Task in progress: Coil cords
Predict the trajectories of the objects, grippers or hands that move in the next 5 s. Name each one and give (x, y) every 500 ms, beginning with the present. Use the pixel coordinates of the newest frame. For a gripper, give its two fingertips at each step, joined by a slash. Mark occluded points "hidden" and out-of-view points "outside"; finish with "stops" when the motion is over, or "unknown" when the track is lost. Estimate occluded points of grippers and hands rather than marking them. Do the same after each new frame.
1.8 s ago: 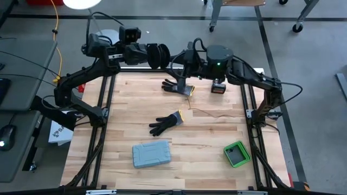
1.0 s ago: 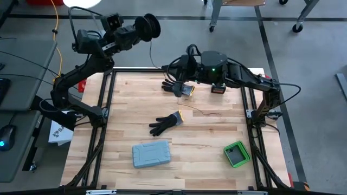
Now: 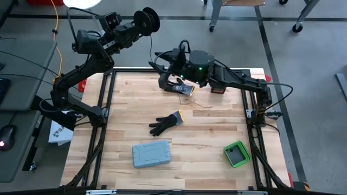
black spool: (146, 22) (147, 22) (147, 22) (147, 23) (149, 28) (150, 36) (153, 57) (160, 75) (165, 83) (165, 69) (157, 43)
thin tan cord: (173, 86) (172, 82) (171, 81) (172, 81) (175, 80) (179, 79) (180, 81) (180, 87) (178, 96) (171, 101) (169, 95)
robot's left gripper: (139, 26)/(139, 26) (139, 27)/(139, 27) (139, 27)/(139, 27) (139, 26)/(139, 26) (140, 19)/(140, 19) (140, 38)/(140, 38) (145, 54)/(145, 54) (156, 74)/(156, 74) (156, 82)/(156, 82) (153, 68)/(153, 68) (148, 46)/(148, 46)
robot's right gripper: (149, 62)/(155, 54) (147, 63)/(152, 56) (149, 60)/(151, 57) (151, 59)/(151, 59) (158, 68)/(158, 68) (174, 61)/(174, 61) (177, 60)/(177, 60) (175, 61)/(175, 61) (170, 64)/(170, 64) (159, 72)/(159, 72) (157, 71)/(157, 71)

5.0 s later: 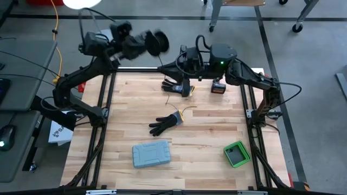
black spool: (157, 43) (151, 32) (146, 27) (144, 24) (142, 17) (144, 27) (149, 51) (154, 67) (159, 73) (164, 80) (163, 71)
thin tan cord: (169, 95) (171, 91) (164, 89) (164, 89) (165, 82) (167, 78) (169, 80) (171, 83) (171, 87) (171, 92) (168, 92)
robot's left gripper: (148, 46)/(148, 46) (143, 36)/(143, 36) (139, 32)/(139, 32) (136, 30)/(136, 30) (133, 20)/(133, 20) (138, 33)/(138, 33) (140, 50)/(140, 50) (146, 70)/(146, 70) (148, 74)/(148, 74) (155, 78)/(155, 78) (153, 76)/(153, 76)
robot's right gripper: (157, 71)/(157, 71) (156, 70)/(159, 62) (154, 69)/(158, 61) (153, 70)/(156, 63) (159, 70)/(159, 70) (168, 67)/(168, 67) (172, 60)/(172, 60) (172, 57)/(172, 57) (171, 55)/(171, 55) (168, 54)/(168, 54) (161, 63)/(161, 63)

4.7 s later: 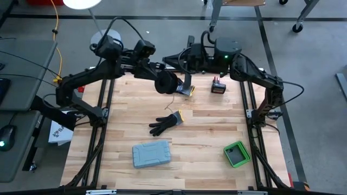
black spool: (166, 82) (161, 63) (156, 44) (150, 32) (145, 29) (142, 23) (142, 19) stops
thin tan cord: (171, 94) (166, 90) (162, 87) (158, 80) (154, 72) stops
robot's left gripper: (158, 80)/(158, 80) (152, 70)/(152, 70) (146, 46)/(146, 46) (141, 35)/(141, 35) (140, 35)/(140, 35) (135, 27)/(135, 27) stops
robot's right gripper: (163, 58)/(163, 58) (158, 64)/(158, 64) (156, 67)/(156, 67) (155, 65)/(156, 61) (147, 69)/(150, 64) (150, 75)/(153, 68) (152, 65)/(155, 59) (149, 66)/(151, 60) (149, 71)/(152, 64) (148, 66)/(150, 60) (149, 61)/(153, 56)

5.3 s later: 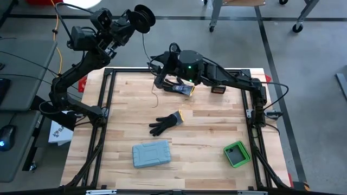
black spool: (142, 19) (142, 22) (143, 31) (149, 53) (146, 57) (150, 71) (165, 86) (165, 77) (163, 64) (150, 42) (144, 34)
thin tan cord: (152, 70) (162, 72) (171, 72) (174, 67) (177, 79) (177, 62) (169, 88) (166, 97) (159, 94) (163, 84) (151, 75)
robot's left gripper: (135, 25)/(135, 25) (132, 19)/(132, 19) (135, 34)/(135, 34) (142, 54)/(142, 54) (138, 56)/(138, 56) (141, 69)/(141, 69) (157, 81)/(157, 81) (156, 75)/(156, 75) (155, 65)/(155, 65) (141, 44)/(141, 44) (134, 36)/(134, 36)
robot's right gripper: (148, 62)/(151, 57) (155, 64)/(155, 64) (171, 64)/(171, 64) (174, 56)/(174, 56) (177, 55)/(177, 55) (179, 46)/(179, 46) (167, 55)/(167, 55) (163, 64)/(163, 64) (154, 71)/(154, 71) (155, 68)/(155, 67) (151, 69)/(153, 63)

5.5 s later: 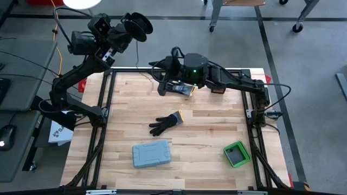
black spool: (138, 27) (139, 28) (139, 28) (139, 28) (139, 28) (139, 28) (133, 16) (138, 34) (142, 45) (153, 62) (166, 81)
thin tan cord: (139, 66) (138, 65) (139, 65) (142, 65) (142, 66) (143, 69) (148, 62) (165, 62) (177, 58) (176, 65) (173, 75)
robot's left gripper: (132, 33)/(132, 33) (132, 33)/(132, 33) (132, 34)/(132, 34) (132, 34)/(132, 34) (132, 33)/(132, 33) (132, 34)/(132, 34) (125, 22)/(125, 22) (130, 37)/(130, 37) (135, 45)/(135, 45) (144, 69)/(144, 69) (158, 79)/(158, 79)
robot's right gripper: (147, 70)/(149, 63) (141, 72)/(143, 66) (138, 69)/(138, 68) (137, 72)/(141, 64) (137, 71)/(141, 63) (138, 66)/(141, 62) (146, 69)/(146, 69) (164, 64)/(164, 64) (182, 56)/(182, 56) (183, 56)/(183, 56) (172, 62)/(172, 62)

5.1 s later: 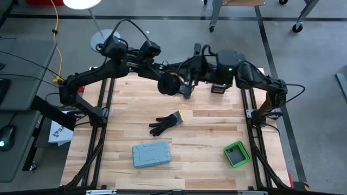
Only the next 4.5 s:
black spool: (169, 84) (160, 60) (155, 39) (152, 37) (152, 37) stops
thin tan cord: (172, 77) (170, 77) (168, 75) (147, 67) (153, 68) (146, 66) (147, 65) (149, 66) (154, 66) (151, 66)
robot's left gripper: (160, 80)/(160, 80) (151, 58)/(151, 58) (146, 43)/(146, 43) (145, 42)/(145, 42) (144, 41)/(144, 41) stops
robot's right gripper: (168, 65)/(168, 65) (162, 70)/(162, 70) (162, 68)/(162, 67) (150, 71)/(154, 63) (145, 66)/(150, 59) (147, 61)/(147, 61) (142, 70)/(147, 62) (146, 71)/(150, 63) (148, 65)/(154, 57) (147, 76)/(151, 67)

